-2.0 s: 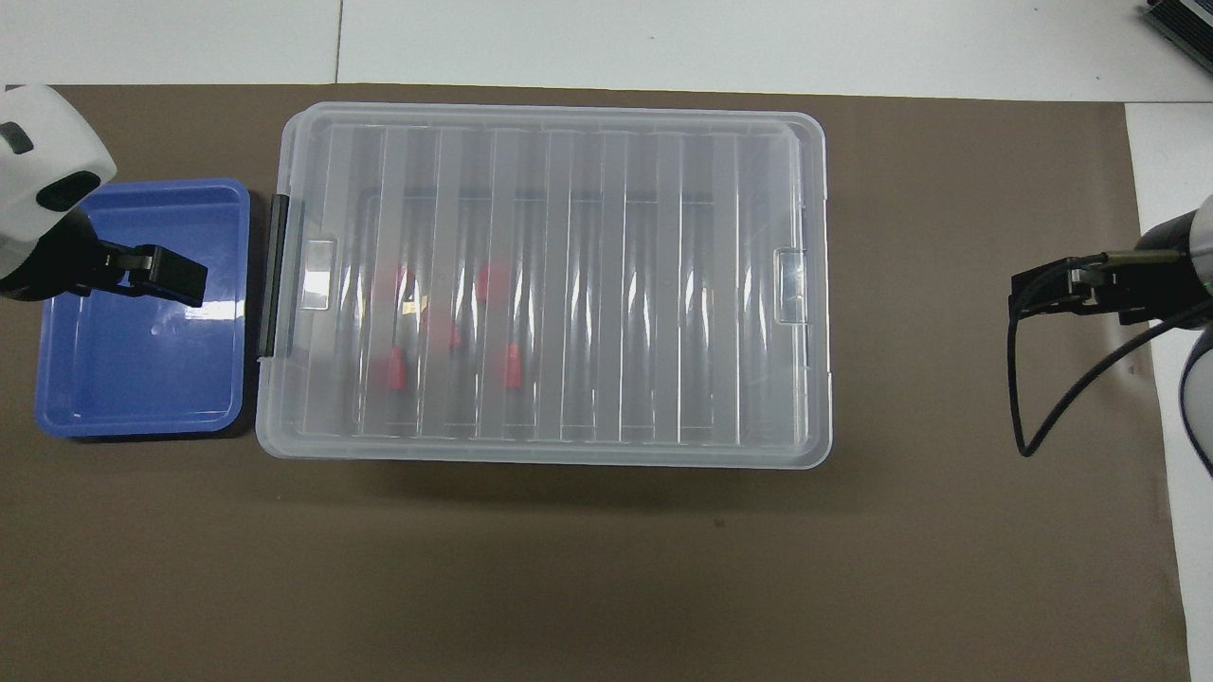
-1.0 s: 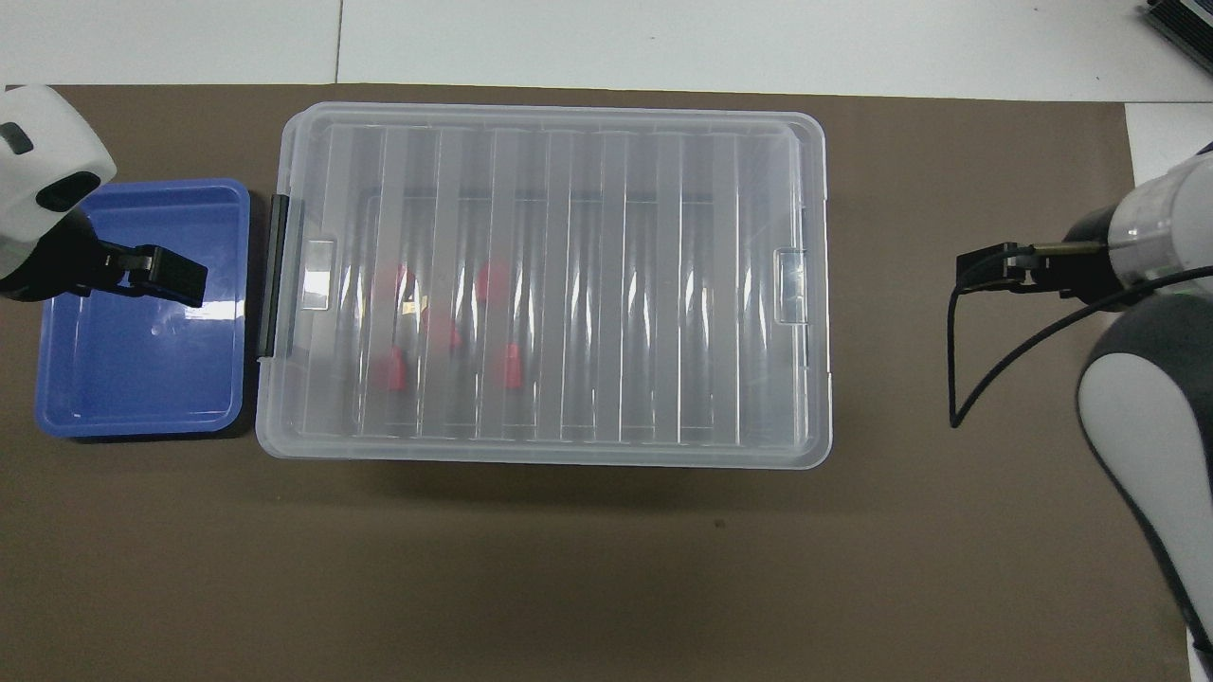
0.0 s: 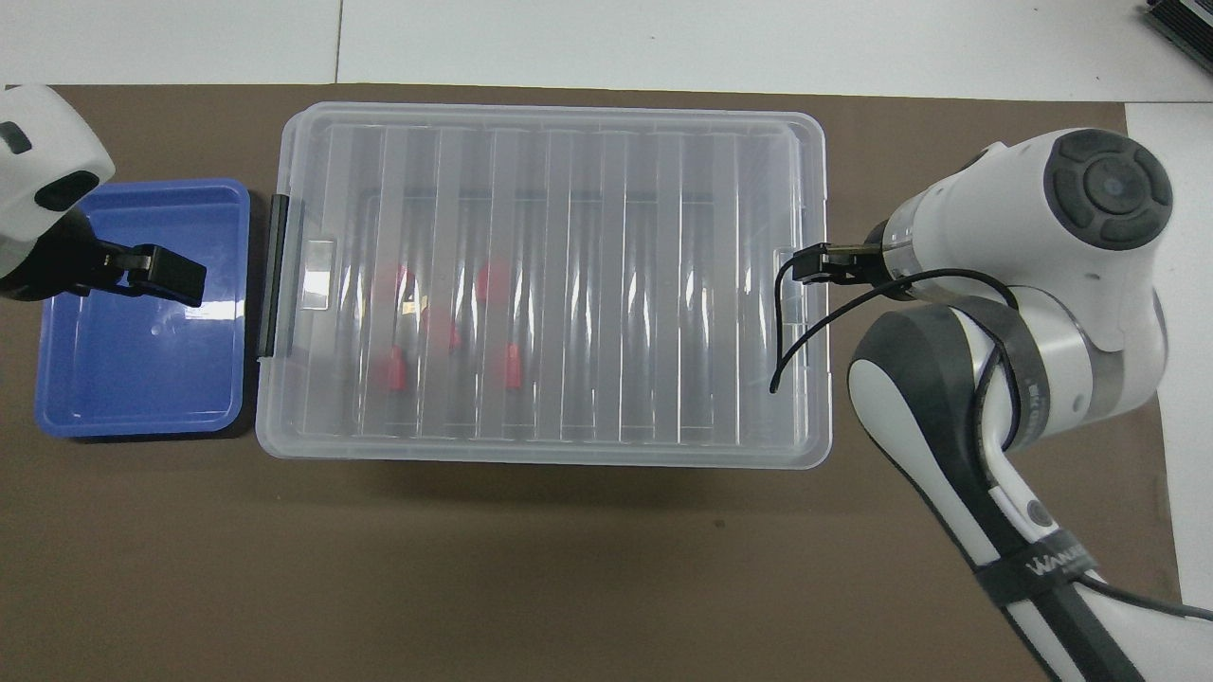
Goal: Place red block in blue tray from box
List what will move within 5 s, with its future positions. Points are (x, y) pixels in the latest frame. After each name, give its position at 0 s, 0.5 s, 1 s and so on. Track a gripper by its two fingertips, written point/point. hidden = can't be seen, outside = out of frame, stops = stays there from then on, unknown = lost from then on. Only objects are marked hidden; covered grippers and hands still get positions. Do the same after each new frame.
clear ribbed plastic lid: (552, 284) (552, 284) (583, 283) (601, 282) (704, 284) (741, 284) (771, 286) (780, 287) stops
robot's left gripper: (189, 292)/(84, 283) (150, 286)/(44, 284) (249, 260)/(150, 268) (267, 241)/(176, 261) (399, 238)/(325, 275) (422, 261)/(357, 306) (428, 280)/(363, 319) (459, 300)/(397, 331) (467, 303)/(406, 329) (466, 311)/(411, 333) (454, 321)/(430, 330)
robot's right gripper: (892, 276)/(812, 272) (885, 282)/(807, 278) (923, 273)/(846, 274) (1001, 262)/(925, 272) (1039, 259)/(963, 274) (1072, 259)/(997, 278) (1095, 259)/(1021, 280) (1106, 259)/(1031, 280) (1111, 257)/(1036, 278) (1123, 254)/(1041, 270) (1081, 278)/(991, 282)

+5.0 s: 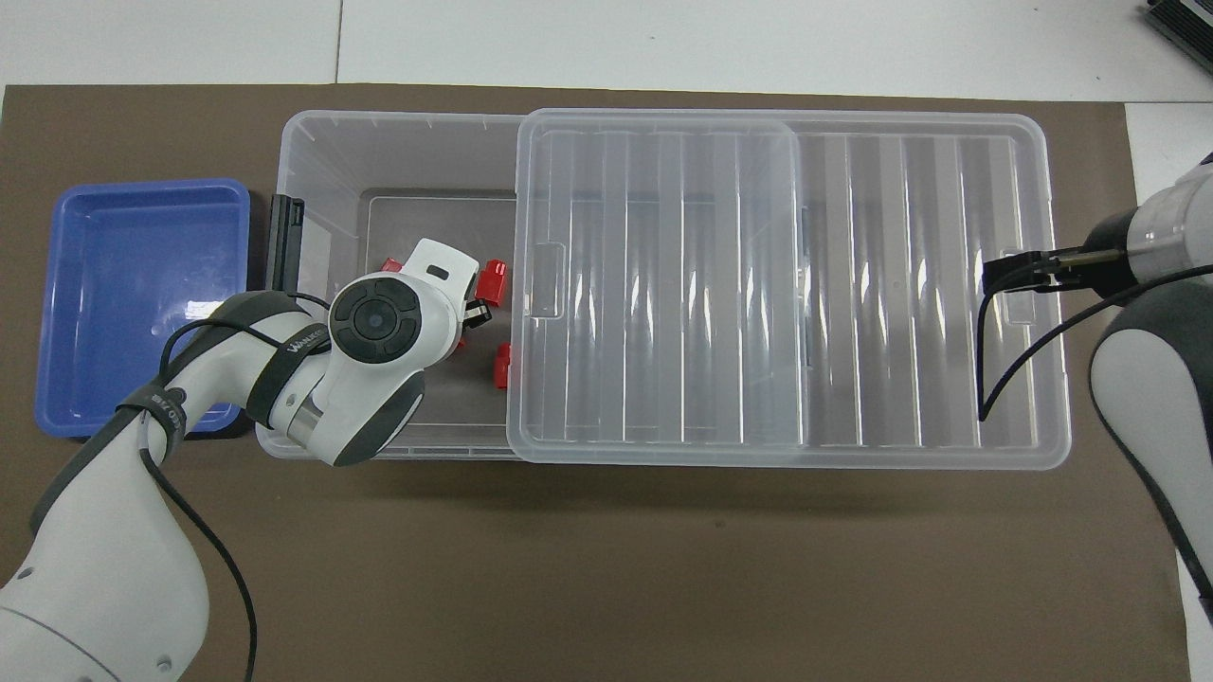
red block: (443, 332) (428, 328) (375, 298) (236, 285) (170, 287) (106, 290) (146, 310) (184, 320) stops
robot's left gripper: (454, 320)/(429, 330) (435, 319)/(411, 327) (387, 283)/(359, 293) (233, 271)/(197, 278) (55, 272)/(20, 272) (134, 295)/(104, 293) (173, 317)/(146, 315) (199, 318)/(174, 317) (206, 316)/(182, 318) (208, 316)/(180, 318) (189, 301)/(121, 304)
robot's right gripper: (1082, 277)/(992, 282) (1080, 278)/(981, 280) (1107, 293)/(1004, 289) (1106, 289)/(1003, 286) (1097, 289)/(996, 286) (1095, 286)/(994, 284) (1094, 288)/(993, 285) (1093, 290)/(993, 287) (1093, 292)/(992, 289) (1094, 293)/(994, 290) (1111, 294)/(1017, 288)

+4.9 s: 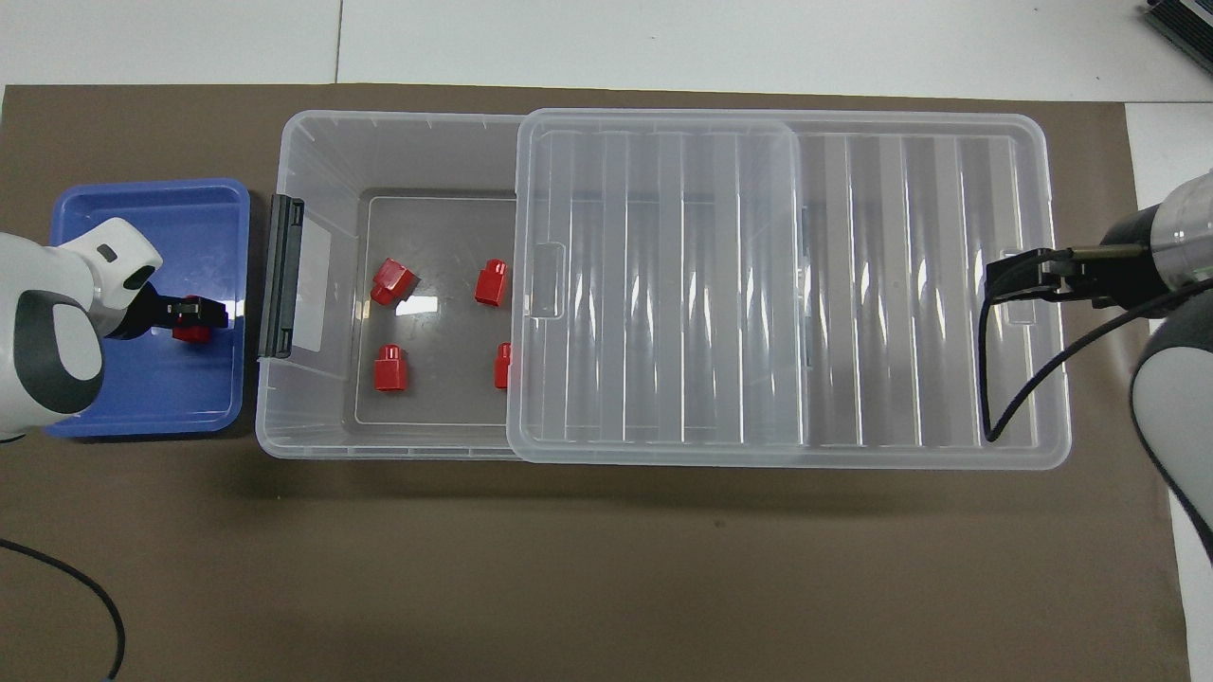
clear ribbed plastic lid: (787, 288) (787, 288) (787, 288) (787, 288) (755, 287) (689, 286) (628, 284) (584, 284) (563, 284) stops
robot's left gripper: (194, 302)/(127, 305) (154, 298)/(82, 300) (77, 296)/outside (161, 298)/(65, 297) (157, 295)/(60, 293) (175, 294)/(79, 290) (164, 293)/(67, 290) (162, 293)/(64, 290) (159, 293)/(61, 290) (181, 294)/(83, 289) (181, 295)/(84, 289)
robot's right gripper: (1105, 297)/(1006, 291) (1135, 279)/(1094, 274) (1116, 268)/(1114, 268) (1073, 260)/(1071, 260) (1021, 258)/(1020, 258) (968, 258)/(967, 258) (908, 263)/(907, 263) (867, 270)/(866, 270) (847, 274)/(846, 274) (840, 276)/(839, 276) (866, 271)/(844, 274)

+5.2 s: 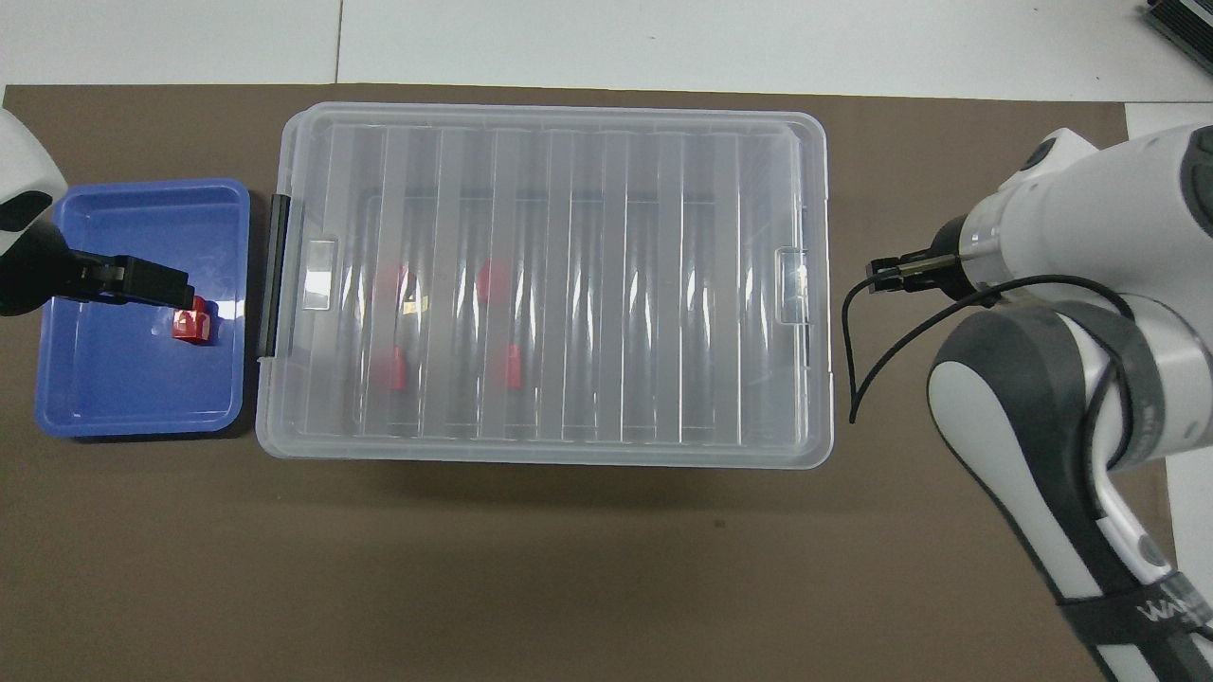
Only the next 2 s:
robot's left gripper: (181, 295)/(83, 289) (172, 294)/(74, 290) (170, 294)/(73, 290) (168, 293)/(70, 289) (157, 287)/(56, 282)
robot's right gripper: (914, 274)/(875, 279) (1061, 286)/(972, 284) (1131, 287)/(1029, 283) (1129, 293)/(1026, 291) (1123, 301)/(1020, 300)

